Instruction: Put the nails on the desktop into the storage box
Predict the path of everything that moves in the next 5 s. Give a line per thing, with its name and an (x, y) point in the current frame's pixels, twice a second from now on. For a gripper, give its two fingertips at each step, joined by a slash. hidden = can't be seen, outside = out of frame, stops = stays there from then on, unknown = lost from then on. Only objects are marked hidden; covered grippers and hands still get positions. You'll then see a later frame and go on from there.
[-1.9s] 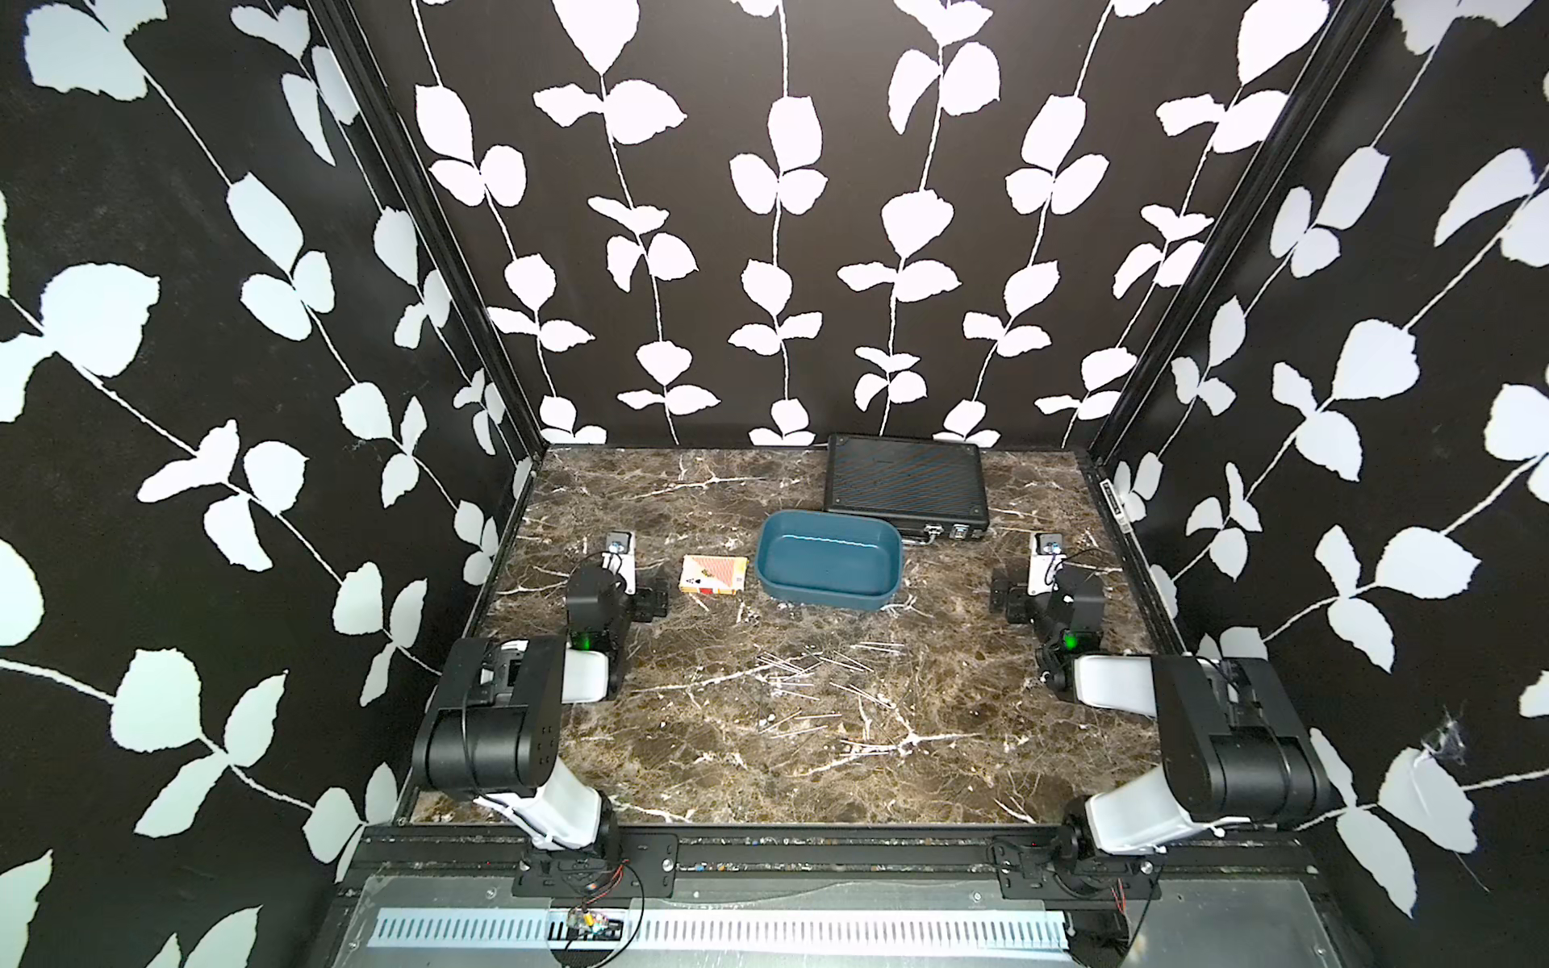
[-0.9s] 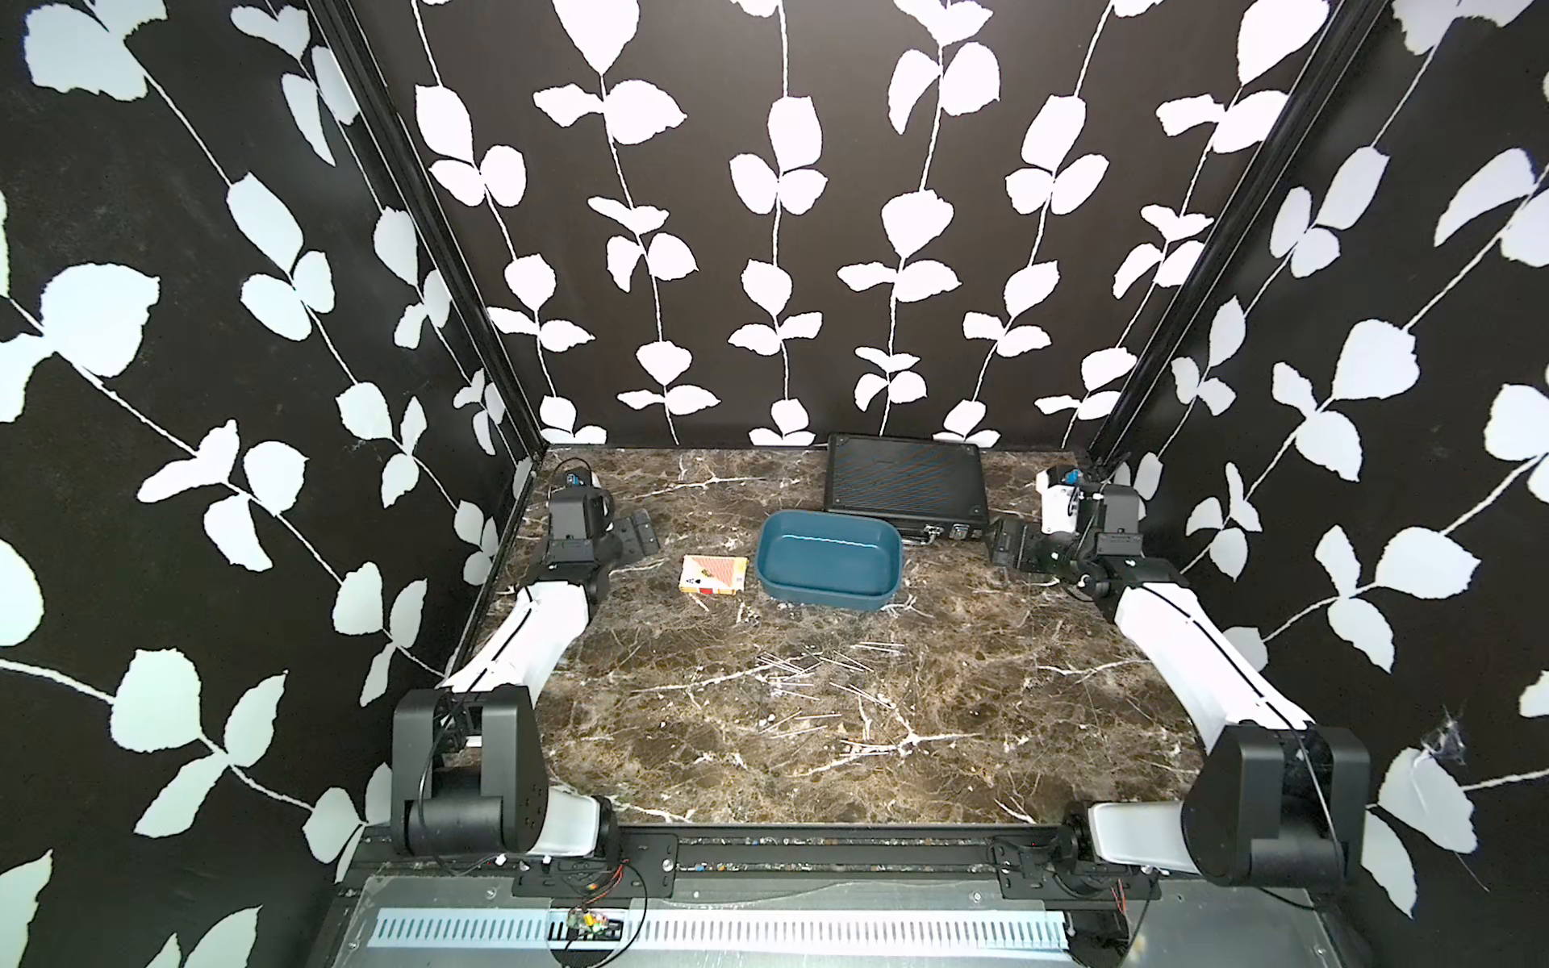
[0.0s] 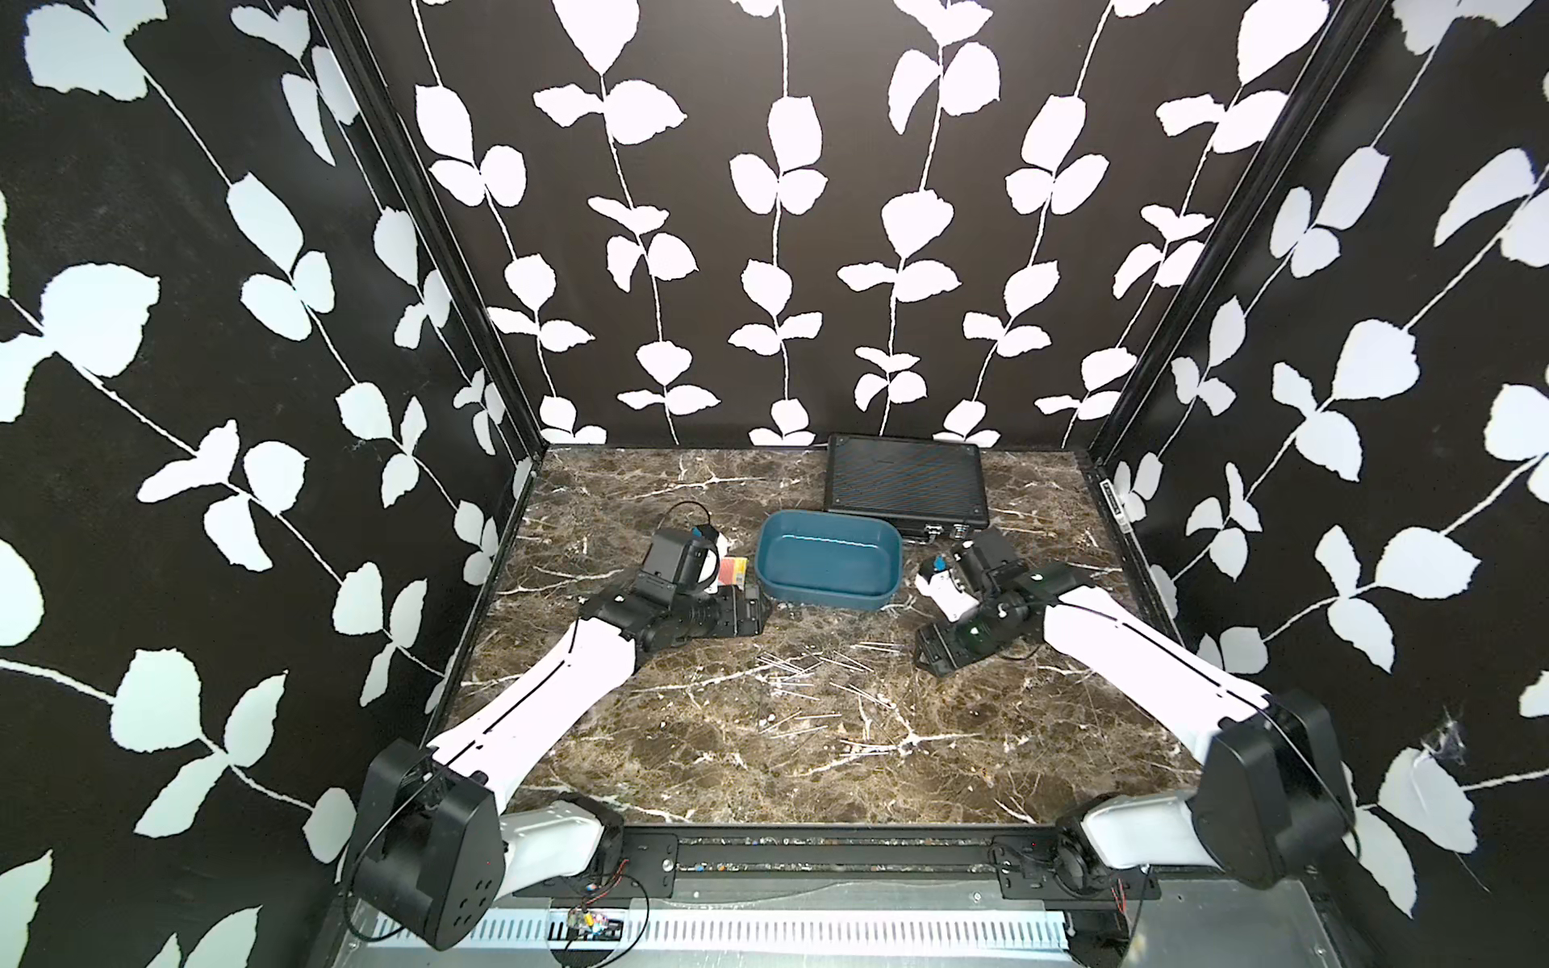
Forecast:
robot's right gripper: (914, 661)/(953, 647) (908, 651)/(936, 637) (903, 650)/(930, 635) (897, 653)/(923, 640) (894, 662)/(918, 650) (889, 659)/(911, 648) (871, 659)/(890, 648) (865, 656)/(881, 646) (866, 659)/(876, 651) (871, 657)/(874, 655) (879, 657)/(881, 656)

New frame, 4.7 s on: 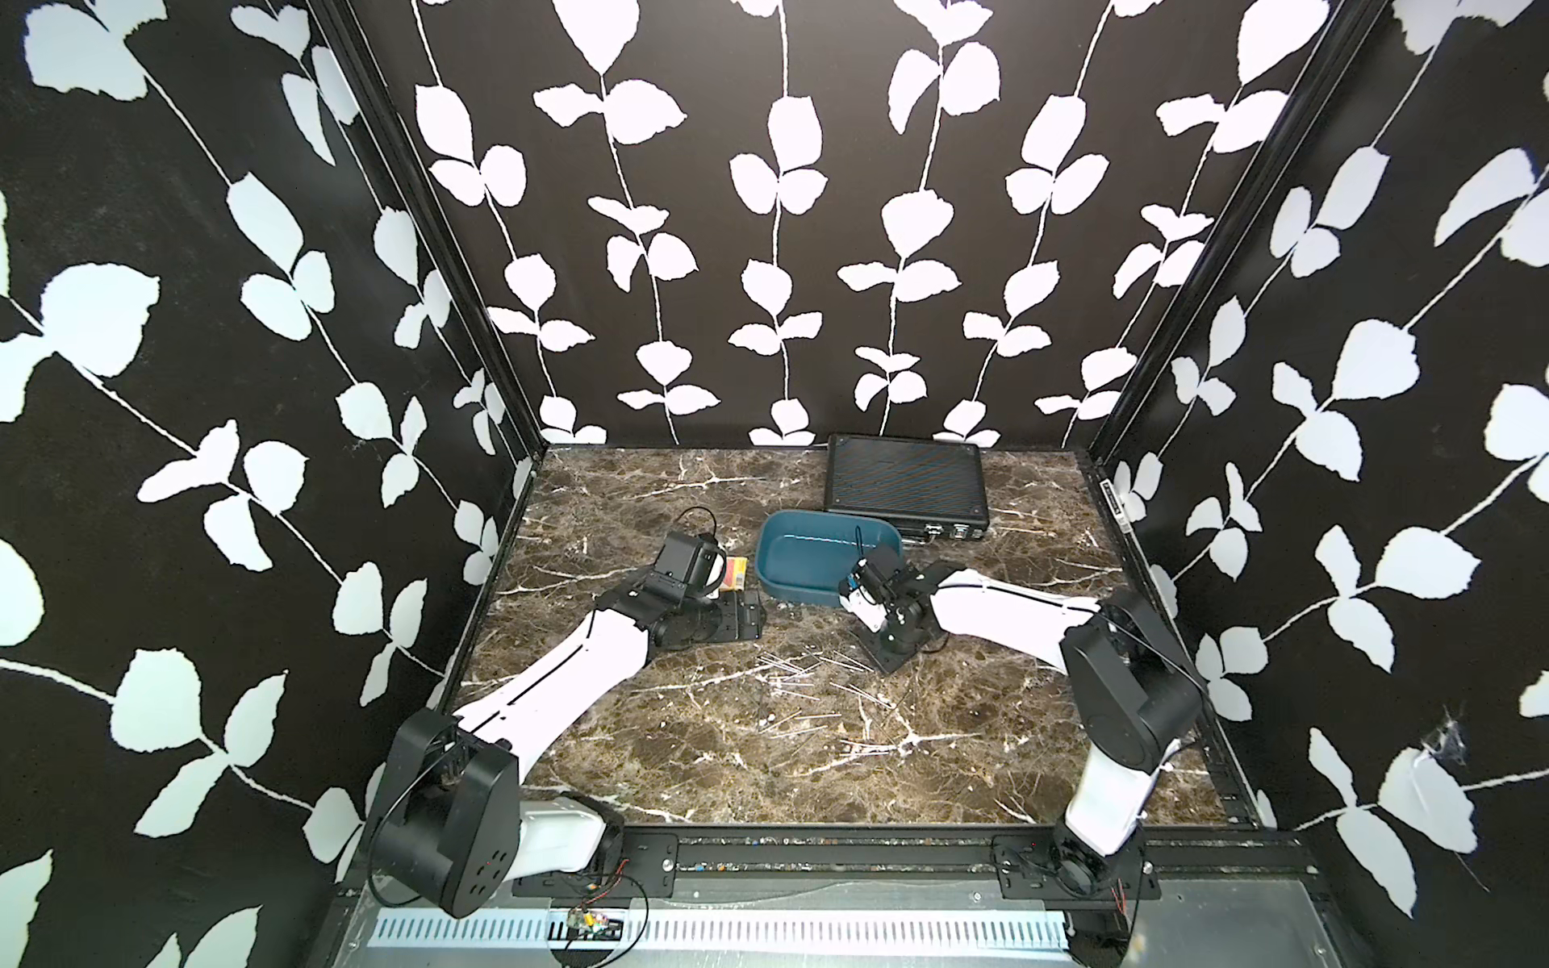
thin steel nail: (869, 658) (879, 653) (867, 578) (864, 575) (862, 571) (862, 571) hidden hidden (862, 571) stops
robot's left gripper: (709, 623)/(763, 616) (714, 615)/(767, 607) (738, 579)/(786, 566) (725, 578)/(774, 563) (710, 579)/(760, 562) (711, 571)/(761, 554) (726, 560)/(774, 552) (720, 606)/(766, 603) (739, 625)/(784, 624) stops
robot's right gripper: (878, 660)/(880, 658) (877, 654)/(878, 653) (857, 582)/(857, 581) (855, 580)/(855, 580) (859, 579)/(867, 581) (854, 543)/(874, 547) (847, 595)/(871, 590) (838, 661)/(864, 650) (862, 681)/(890, 673) (876, 678)/(901, 671) (881, 681)/(899, 676)

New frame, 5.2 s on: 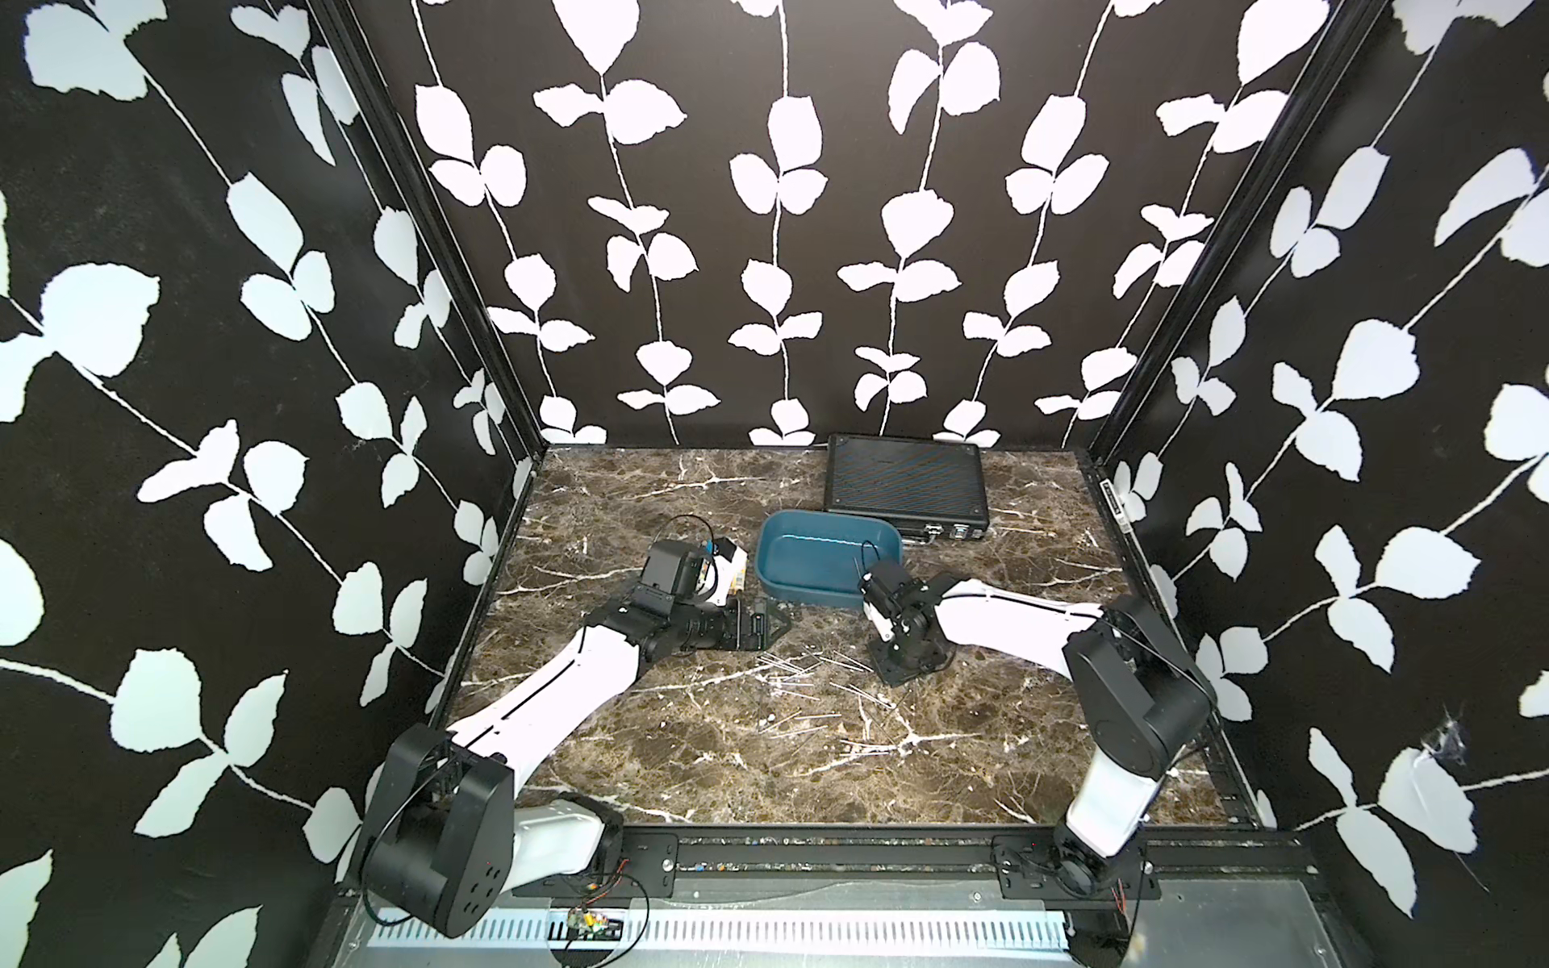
thin steel nail: (876, 668) (880, 635) (885, 602) (887, 576) (878, 575) stops
robot's left gripper: (743, 627)/(788, 624) (756, 606)/(799, 599) (762, 542)/(806, 527) (757, 543)/(802, 527) (751, 551)/(799, 539) (747, 573)/(796, 566) (756, 600)/(803, 599) (847, 628)/(888, 646) (888, 669)/(924, 695) (890, 689)/(920, 714) (898, 691)/(920, 711)
robot's right gripper: (883, 680)/(896, 676) (886, 679)/(886, 679) (881, 635)/(881, 635) (870, 581)/(870, 581) (852, 570)/(852, 570) (854, 581)/(859, 582) (868, 568)/(889, 570) (955, 617)/(987, 630) (976, 625)/(1009, 642) stops

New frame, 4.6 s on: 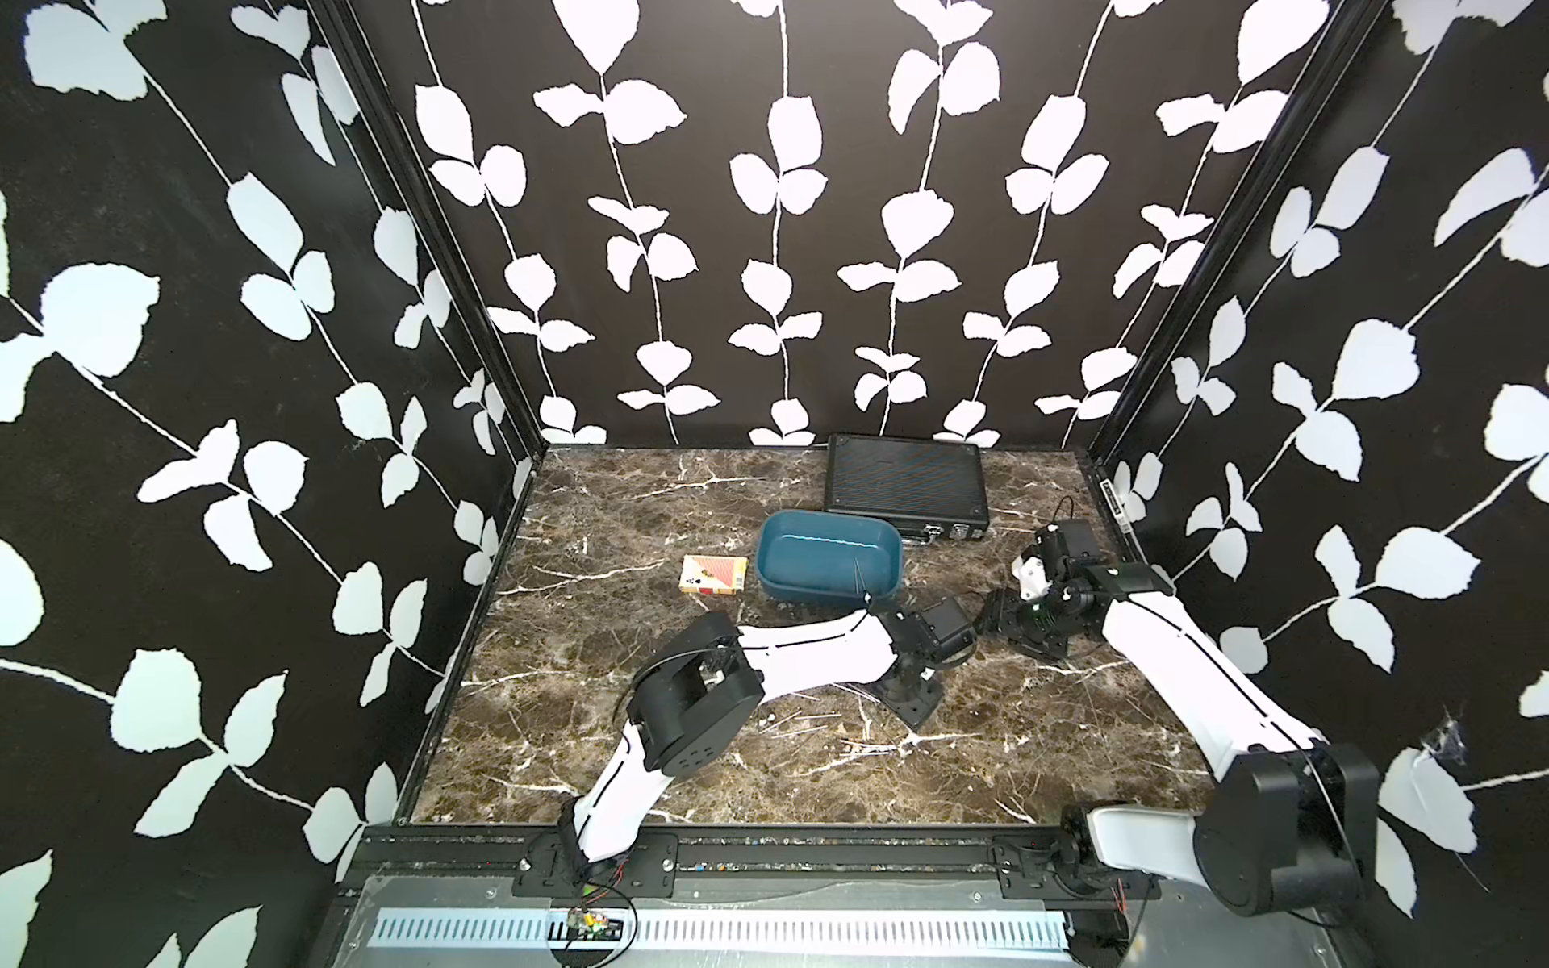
thin steel nail: (895, 709) hidden hidden hidden (900, 644) (846, 562) stops
robot's left gripper: (890, 688)/(919, 713) (896, 694)/(916, 712) (898, 698)/(898, 699) (904, 695)/(904, 695) (894, 632)/(894, 632) (840, 535)/(840, 535) (837, 549)/(837, 549) (845, 559)/(845, 559) (833, 580)/(846, 580) (801, 551)/(831, 552) (762, 608)/(793, 609)
robot's right gripper: (972, 628)/(1005, 644) (972, 630)/(1004, 647) (972, 627)/(1004, 643) (975, 620)/(1008, 638) (964, 596)/(1005, 620) (934, 603)/(976, 604) (905, 603)/(947, 584) (891, 599)/(937, 577) (899, 655)/(939, 634) (884, 712)/(920, 688) (871, 741)/(900, 718)

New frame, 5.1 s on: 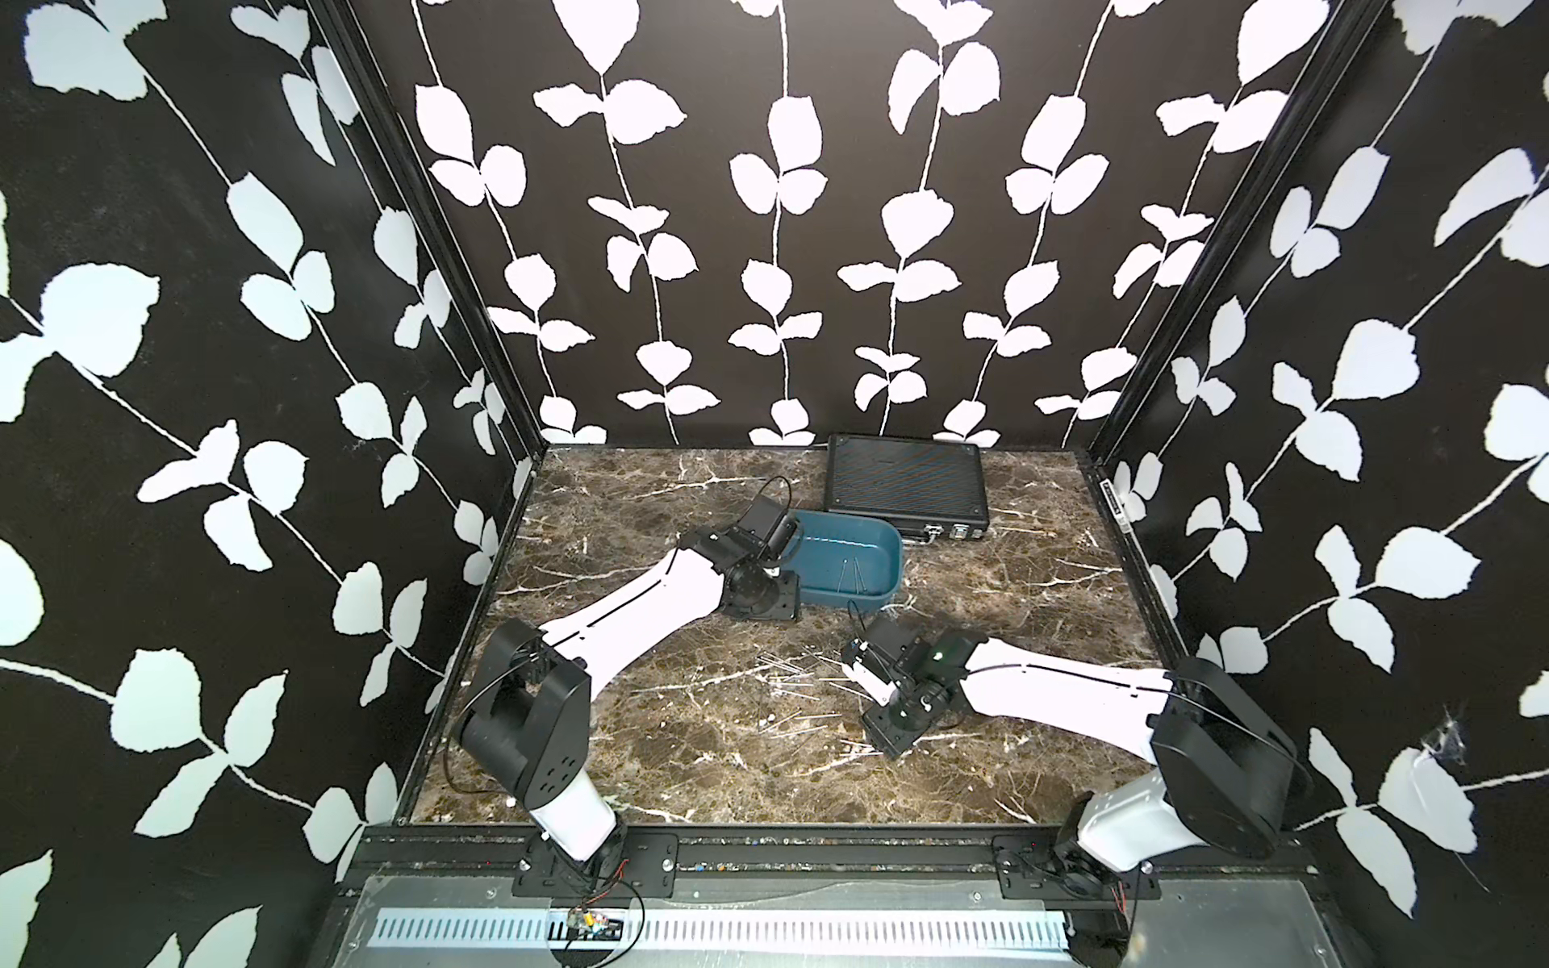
thin steel nail: (845, 690) (845, 690) (845, 690) (845, 690) (845, 690) (845, 690) (845, 690) (850, 666) (858, 626) (867, 586) (843, 566)
robot's left gripper: (762, 608)/(794, 608) (759, 616)/(792, 616) (759, 616)/(793, 616) (762, 614)/(795, 615) (772, 598)/(806, 599) (763, 615)/(797, 617) (760, 615)/(796, 616) (753, 613)/(789, 615) (738, 611)/(775, 612) stops
robot's right gripper: (873, 742)/(900, 719) (875, 742)/(900, 722) (876, 737)/(889, 725) (885, 717)/(885, 717) (898, 694)/(908, 687) (882, 719)/(896, 705) (877, 723)/(889, 708) (878, 718)/(878, 718) (869, 716)/(869, 716) (858, 591)/(858, 591) (838, 568)/(838, 568)

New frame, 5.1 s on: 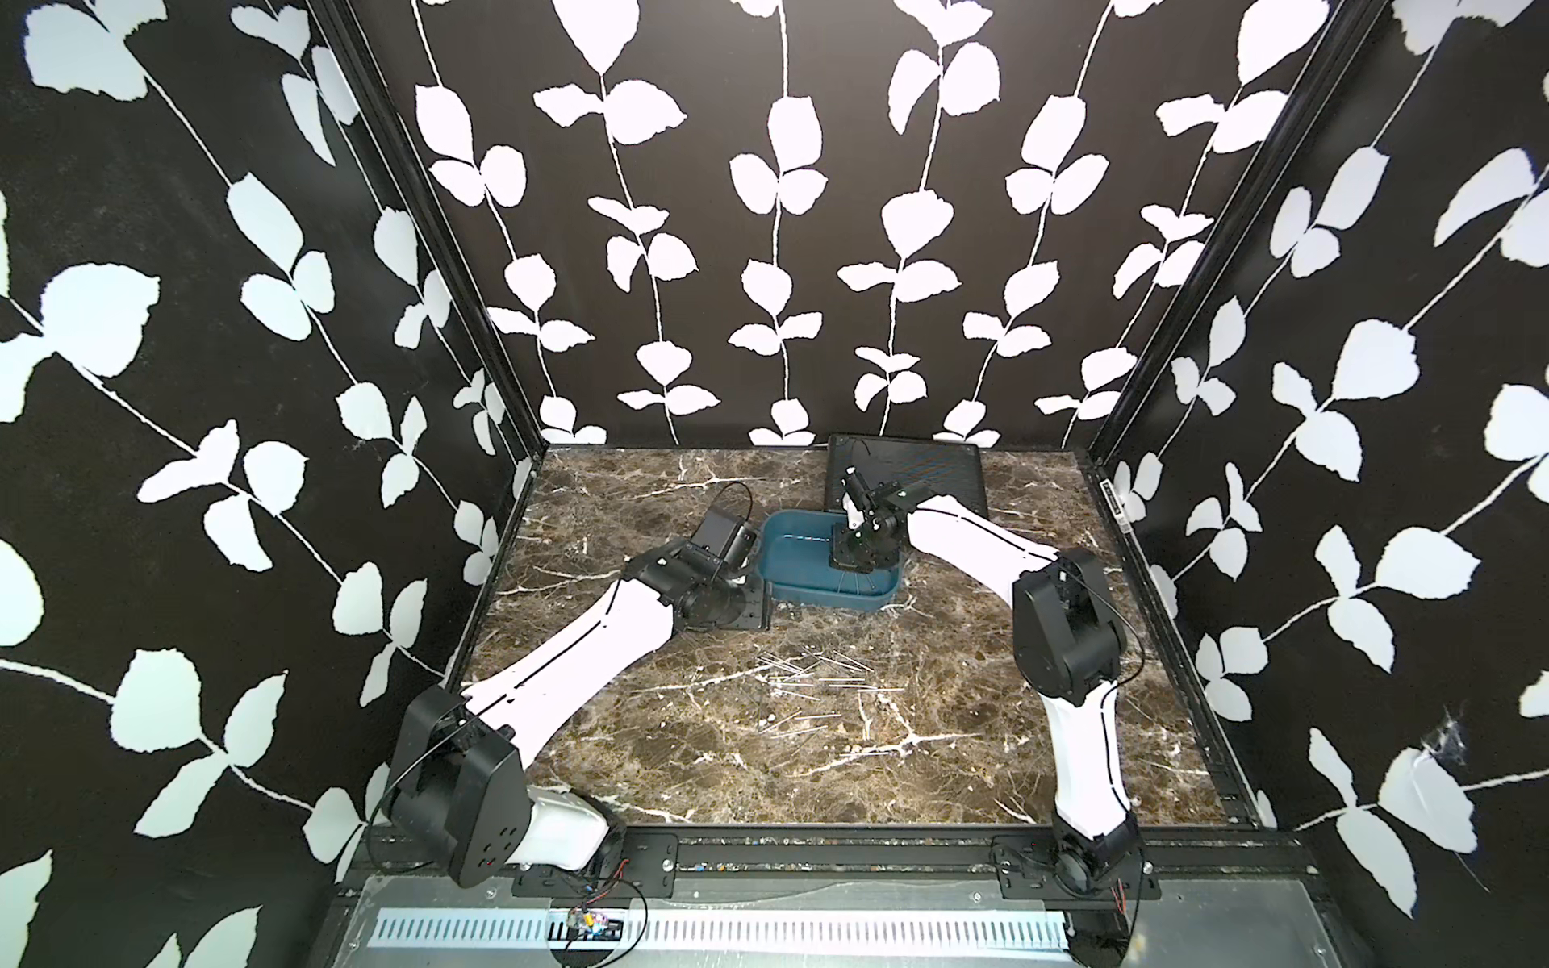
thin steel nail: (842, 680) (842, 680) (842, 680) (842, 680) (842, 680) (842, 680) (849, 685) (857, 680) (849, 600) (845, 587) (841, 574)
robot's left gripper: (729, 608)/(767, 608) (748, 620)/(784, 621) (756, 625)/(791, 626) (754, 626)/(790, 628) (751, 628)/(787, 630) (749, 630)/(785, 632) (747, 631)/(783, 634) (746, 622)/(782, 622) (736, 593)/(771, 587) (730, 602)/(766, 598) (729, 615)/(764, 614)
robot's right gripper: (837, 565)/(837, 565) (853, 560)/(894, 553) (882, 662)/(901, 632) (887, 709)/(894, 674) (886, 704)/(892, 676) (886, 708)/(888, 693) (884, 703)/(884, 703) (876, 685)/(876, 685) (844, 606)/(844, 606) (839, 564)/(839, 564) (835, 568)/(835, 568)

